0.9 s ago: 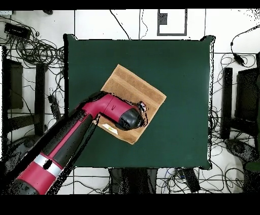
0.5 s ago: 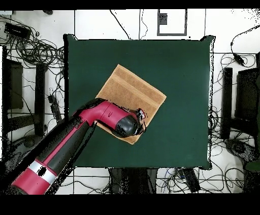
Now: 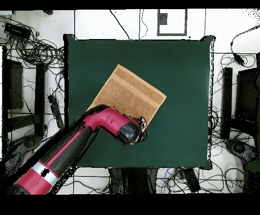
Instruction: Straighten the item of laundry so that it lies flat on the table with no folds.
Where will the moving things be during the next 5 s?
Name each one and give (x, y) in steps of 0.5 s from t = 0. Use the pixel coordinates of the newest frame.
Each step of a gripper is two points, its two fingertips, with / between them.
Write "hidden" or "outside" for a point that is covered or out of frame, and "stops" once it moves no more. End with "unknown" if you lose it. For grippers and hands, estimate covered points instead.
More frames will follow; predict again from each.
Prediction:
gripper: (141, 121)/(141, 121) (141, 129)/(141, 129) (138, 136)/(138, 136) (136, 138)/(136, 138) (136, 139)/(136, 139) (135, 140)/(135, 140) (134, 140)/(134, 140) (134, 140)/(134, 140) (134, 140)/(134, 140) (135, 140)/(135, 140) (137, 138)/(137, 138)

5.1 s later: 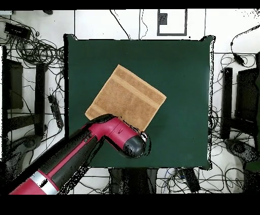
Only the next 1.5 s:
gripper: (139, 136)/(139, 136) (148, 127)/(148, 127) (149, 118)/(149, 118) unknown

